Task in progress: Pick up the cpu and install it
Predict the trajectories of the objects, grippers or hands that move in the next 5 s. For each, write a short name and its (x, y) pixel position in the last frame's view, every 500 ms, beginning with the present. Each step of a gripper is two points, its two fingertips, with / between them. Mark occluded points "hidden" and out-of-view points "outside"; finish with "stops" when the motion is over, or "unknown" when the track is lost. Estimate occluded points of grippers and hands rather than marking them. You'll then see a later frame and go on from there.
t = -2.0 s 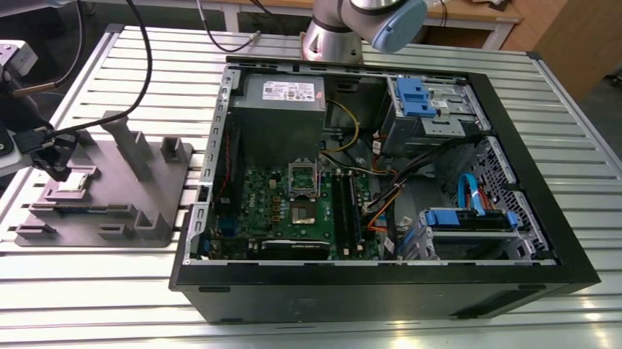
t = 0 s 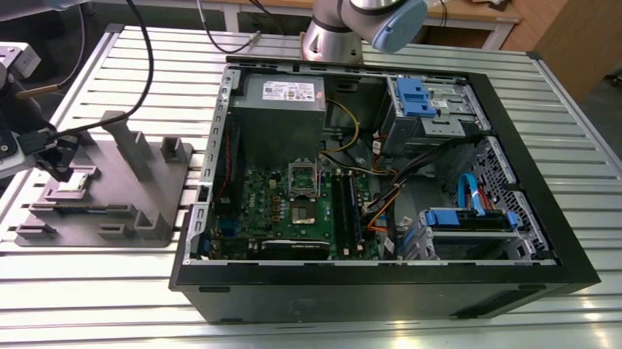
gripper: (72, 191)/(71, 191) (72, 192)/(72, 192) (73, 191)/(73, 191) (73, 190)/(73, 190) (73, 190)/(73, 190) (77, 190)/(69, 190) (83, 190)/(63, 190) (88, 189)/(56, 190) stops

